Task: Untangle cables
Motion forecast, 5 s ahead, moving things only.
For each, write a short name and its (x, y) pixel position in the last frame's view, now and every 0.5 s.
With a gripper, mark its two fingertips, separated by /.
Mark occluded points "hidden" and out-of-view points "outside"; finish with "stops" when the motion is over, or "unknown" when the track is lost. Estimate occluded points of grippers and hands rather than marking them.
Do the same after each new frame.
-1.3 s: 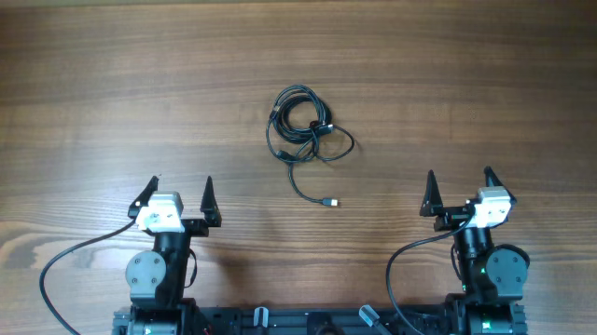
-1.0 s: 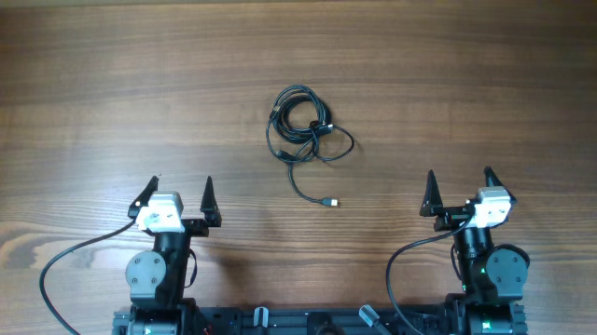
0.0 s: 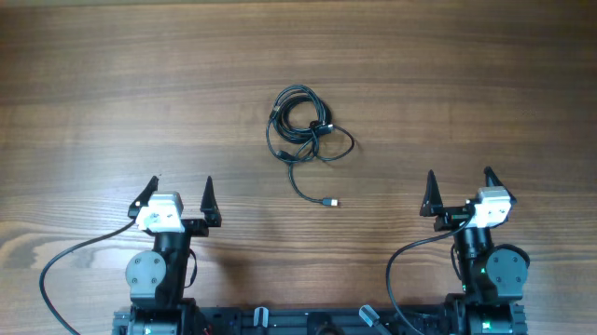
robot's left gripper: (157, 177)/(208, 178) (197, 169)/(247, 204) (219, 138)/(257, 171) (242, 141)/(279, 140) (240, 151)/(278, 136) (247, 141)/(283, 132) (260, 142)/(276, 138) (256, 143)/(281, 137) (252, 144)/(285, 135) stops

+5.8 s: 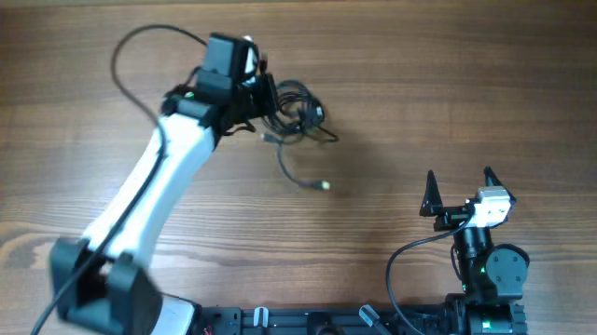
black cable: (291, 112) (287, 120) (283, 129) (281, 134) (281, 134) (272, 135) (267, 127) (289, 106) (298, 98) (287, 112) (280, 123)
black cable with silver plug: (297, 114) (292, 121) (288, 129) (285, 133) (285, 133) (276, 131) (273, 125) (298, 117) (310, 120) (301, 140) (300, 145)
thin black USB cable: (295, 136) (295, 146) (295, 156) (295, 162) (295, 162) (287, 154) (284, 137) (307, 127) (319, 133) (315, 164) (304, 179)
robot's left gripper: (272, 97)/(272, 97) (261, 109)/(275, 105) (209, 117)/(253, 98) (142, 137)/(178, 104) (166, 137)/(203, 106) (175, 136)/(213, 107) (209, 139)/(247, 115) (239, 131)/(263, 104) (267, 133)/(284, 117) (226, 132)/(263, 109) (220, 135)/(257, 111)
robot's right gripper: (431, 172)/(484, 168) (416, 176)/(460, 164) (417, 159)/(460, 151) (289, 161)/(327, 146) (286, 154)/(299, 149) (295, 156)/(295, 156) (296, 106)/(296, 106) (304, 93)/(304, 94) (319, 72)/(319, 72) (296, 88)/(297, 88) (282, 83)/(283, 83)

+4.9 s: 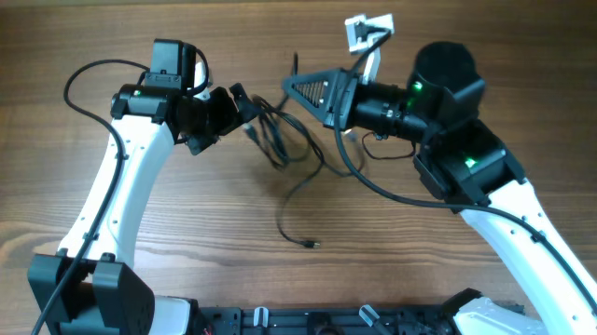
black cable: (281, 121) (277, 131) (277, 137) (289, 130) (308, 134) (327, 103) (338, 97) (345, 120) (353, 143) (331, 159) (326, 162)
black cable with silver plug: (297, 143) (314, 151) (309, 161) (307, 160) (299, 169) (309, 162) (333, 158) (361, 163) (388, 167) stops
thin black USB cable: (299, 177) (321, 190) (317, 195) (314, 192) (300, 197) (306, 194) (326, 191) (348, 189) (370, 188) stops
robot's left gripper: (220, 135)/(257, 111) (221, 134)/(258, 111) (250, 142)/(280, 117) (257, 142)/(280, 127) (228, 132)/(233, 129) (224, 132)/(245, 118) (224, 136)/(252, 118) (223, 136)/(253, 117) (223, 134)/(253, 115) (191, 139)/(220, 110) (218, 139)/(258, 118)
robot's right gripper: (284, 83)/(285, 83) (268, 103)/(268, 103) (267, 93)/(267, 93) (269, 84)/(269, 84) (323, 78)/(323, 78) (371, 75)/(371, 75) (446, 42)/(446, 42) (354, 31)/(354, 31) (316, 92)/(316, 92) (285, 117)/(322, 126) (377, 139)/(426, 153)

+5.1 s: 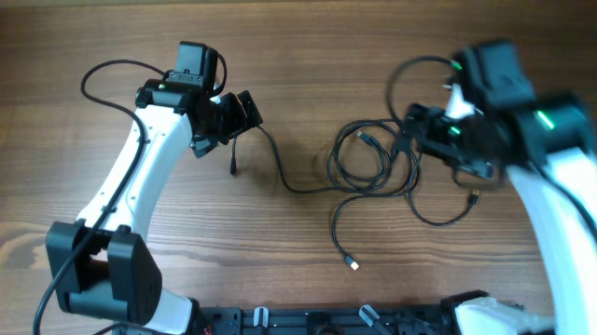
black cable: (326, 162) (326, 162) (326, 162) (322, 157) (331, 138) (314, 114) (351, 92) (393, 98) (335, 108) (277, 118) (253, 137)
thin black USB cable: (370, 188) (370, 188) (370, 188) (372, 184) (372, 184) (371, 183) (366, 175) stops
robot's left gripper: (218, 140)/(258, 119) (219, 141)/(258, 120) (219, 140)/(258, 119) (219, 140)/(258, 119) (219, 140)/(258, 119) (189, 135)/(216, 103) (196, 138)/(226, 107) (195, 139)/(226, 109) (222, 102)/(239, 81) (219, 101)/(221, 67) (227, 102)/(215, 54)
robot's right gripper: (394, 137)/(446, 155) (369, 180)/(398, 211) (336, 176)/(354, 209) (349, 183)/(349, 183) (335, 89)/(335, 90) (275, 49)/(275, 49) outside outside (255, 75)/(255, 75) (276, 66)/(277, 66) (224, 109)/(224, 109)

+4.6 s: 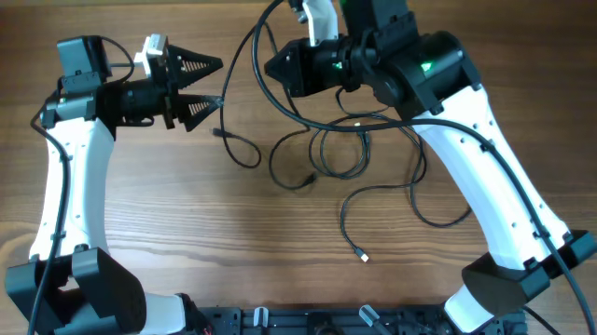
black cable: (261, 121) (251, 143) (246, 152) (246, 152) (244, 138) (188, 54) (210, 20) (194, 26) (162, 28) stops
robot's left gripper: (222, 98)/(220, 64) (225, 92)/(212, 44) (242, 82)/(239, 68) (242, 82)/(240, 68) (238, 60)/(238, 60) outside outside outside (84, 23)/(122, 1) (81, 80)/(113, 64) (100, 83)/(116, 75)
robot's right gripper: (266, 70)/(267, 70) (227, 110)/(227, 109) (228, 105)/(228, 105) (235, 97)/(235, 96) (218, 116)/(258, 99) (245, 116)/(292, 99) (248, 120)/(295, 103) (252, 126)/(300, 111) stops

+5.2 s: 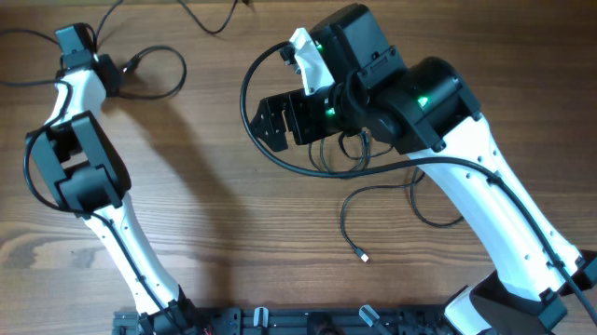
black cable: (159, 36) (86, 40) (89, 43) stops
black cable with silver plug: (382, 162) (382, 162) (382, 162) (382, 162) (382, 162) (376, 132) (396, 107) (387, 97) (369, 90) (351, 84) (373, 15)
thin black USB cable: (365, 175) (365, 175) (365, 175) (365, 175) (365, 175) (367, 156) (396, 146) (393, 146) (381, 147) (368, 149) (369, 147)
robot's left gripper: (97, 76)/(97, 76) outside/(12, 32) (131, 69)/(157, 44) (293, 119)/(328, 117) (309, 131)/(331, 135) (337, 111)/(338, 111) (389, 78)/(390, 78) (402, 19)/(402, 19) (307, 30)/(307, 29) (293, 35)/(293, 35) outside
robot's right gripper: (254, 128)/(302, 113) (256, 131)/(304, 116) (300, 117)/(356, 115) (448, 136)/(516, 147) (419, 143)/(484, 154) (402, 133)/(462, 145) (378, 112)/(429, 130) (395, 111)/(412, 118) (435, 106)/(452, 112) (433, 98)/(475, 115) (441, 108)/(496, 133)

